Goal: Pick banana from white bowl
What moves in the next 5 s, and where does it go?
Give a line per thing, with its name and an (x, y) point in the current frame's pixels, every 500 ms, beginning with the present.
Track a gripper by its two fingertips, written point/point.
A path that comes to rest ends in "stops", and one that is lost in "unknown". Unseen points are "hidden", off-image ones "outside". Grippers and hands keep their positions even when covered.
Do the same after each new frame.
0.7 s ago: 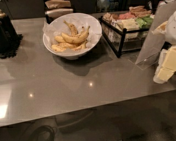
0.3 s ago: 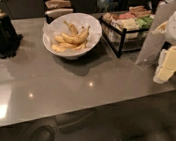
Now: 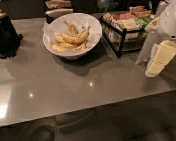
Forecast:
robot gripper: (149, 75)/(145, 29) (123, 60)/(117, 21) (105, 50)/(99, 15) (97, 47)/(92, 13) (93, 47)/(91, 15) (88, 45)/(88, 20) (86, 41)/(86, 28) (79, 42)/(80, 27) (73, 43)/(73, 25) (71, 45)/(71, 30) (73, 47)/(72, 34)

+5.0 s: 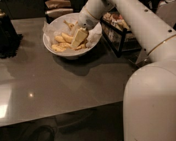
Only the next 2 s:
yellow spotted banana: (76, 38) (75, 39) (75, 40) (75, 37) (75, 34)
robot gripper: (73, 47)/(72, 34) (73, 46)/(73, 35) (74, 45)/(74, 37) (76, 44)/(75, 34) (78, 42)/(77, 31)

